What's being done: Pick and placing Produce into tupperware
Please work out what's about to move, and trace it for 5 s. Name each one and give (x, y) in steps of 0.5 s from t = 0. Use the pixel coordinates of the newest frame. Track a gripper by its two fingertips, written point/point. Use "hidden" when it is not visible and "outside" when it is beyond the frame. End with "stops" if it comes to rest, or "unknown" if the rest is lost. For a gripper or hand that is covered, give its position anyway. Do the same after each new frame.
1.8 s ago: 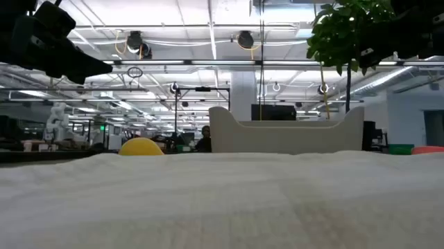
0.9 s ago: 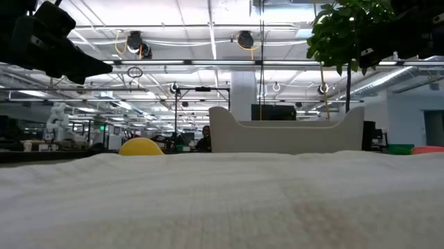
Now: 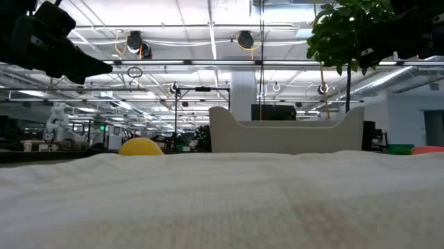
robot's left gripper: (111, 69)/(110, 68) (111, 69)/(111, 68) (111, 69)/(111, 68) (111, 69)/(111, 68) (111, 69)/(110, 68) (112, 68)/(111, 67) (114, 45)/(114, 44) (115, 40)/(114, 38) (120, 58)/(119, 57) (124, 54)/(123, 52) (132, 32)/(131, 31)
robot's right gripper: (359, 42)/(359, 42) (359, 42)/(359, 42) (359, 42)/(359, 42) (359, 42)/(359, 42) (358, 42)/(358, 42) (359, 42)/(359, 42) (359, 42)/(359, 42) (358, 32)/(358, 32) stops

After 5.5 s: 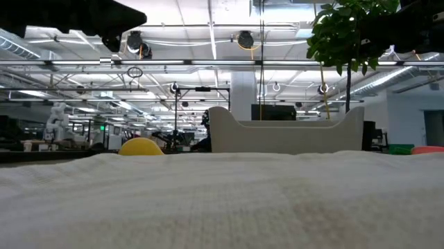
robot's left gripper: (147, 17)/(146, 16) outside outside outside outside (190, 22)/(190, 20) (180, 23)/(179, 21) (170, 60)/(169, 59) (162, 74)/(161, 72) (170, 71)/(167, 70) (170, 75)/(155, 64)
robot's right gripper: (358, 33)/(358, 33) (358, 33)/(358, 33) (358, 29)/(358, 29) (358, 25)/(358, 25) (358, 26)/(358, 26) (355, 32)/(355, 32) (348, 38)/(348, 38) stops

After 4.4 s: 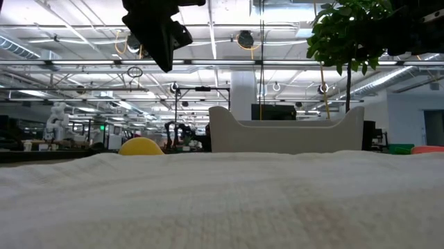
yellow lemon: (141, 152) (141, 152) (141, 152) (141, 152) (141, 152) (141, 152) (142, 152) (142, 152) (141, 153) (141, 147) (145, 132)
robot's left gripper: (169, 71)/(168, 70) (170, 75)/(158, 65) (175, 73)/(150, 58) (180, 86)/(150, 72) (171, 110)/(136, 102) (172, 128)/(136, 125) (168, 148)/(131, 150) (164, 167)/(124, 173) (158, 169)/(125, 173) (152, 169)/(121, 173) (161, 141)/(138, 142)
robot's right gripper: (347, 40)/(347, 40) (347, 40)/(347, 40) (347, 40)/(347, 40) (347, 42)/(347, 42) (346, 43)/(346, 43) (346, 42)/(346, 42) (346, 45)/(346, 45) (344, 48)/(344, 48) stops

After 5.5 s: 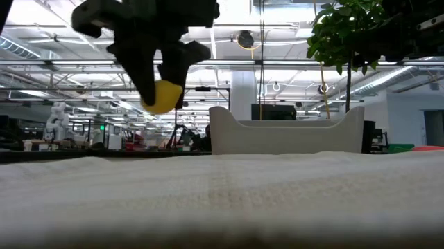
yellow lemon: (161, 97) (176, 75) (200, 63) (235, 49) (251, 36) (268, 73) (280, 111) (280, 111) (277, 122) (273, 134) (271, 138)
robot's left gripper: (177, 107)/(155, 106) (192, 83)/(171, 80) (209, 76)/(192, 73) (245, 64)/(241, 62) (263, 41)/(261, 38) (278, 78)/(275, 77) (290, 112)/(286, 114) (294, 114)/(283, 119) (291, 122)/(282, 123) (284, 135)/(278, 137) (282, 141)/(275, 145)

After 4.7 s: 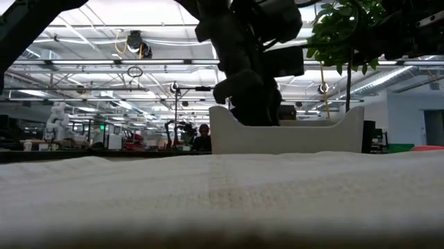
robot's left gripper: (281, 142)/(275, 146) (278, 142)/(273, 146) (276, 145)/(271, 149) (273, 149)/(267, 153) (276, 148)/(274, 151) (274, 149)/(272, 152) (274, 149)/(271, 153) (274, 149)/(270, 153) (277, 131)/(272, 135) (273, 117)/(270, 119) (269, 119)/(268, 119)

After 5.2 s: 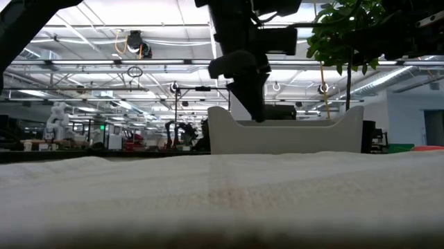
robot's left gripper: (260, 119)/(260, 119) (236, 62)/(236, 62) (204, 20)/(204, 20) (194, 27)/(194, 27) (180, 69)/(180, 69) (156, 77)/(156, 77) (155, 81)/(154, 81) (155, 81)/(154, 81) (154, 83)/(154, 83) (153, 87)/(153, 87) (153, 87)/(153, 87)
robot's right gripper: (343, 47)/(343, 47) (343, 47)/(343, 47) (342, 47)/(342, 47) (342, 44)/(342, 44) (341, 54)/(341, 54) (336, 59)/(336, 59) (326, 53)/(326, 53) (311, 57)/(311, 57) (282, 66)/(282, 66) (261, 62)/(261, 62) (246, 69)/(246, 69)

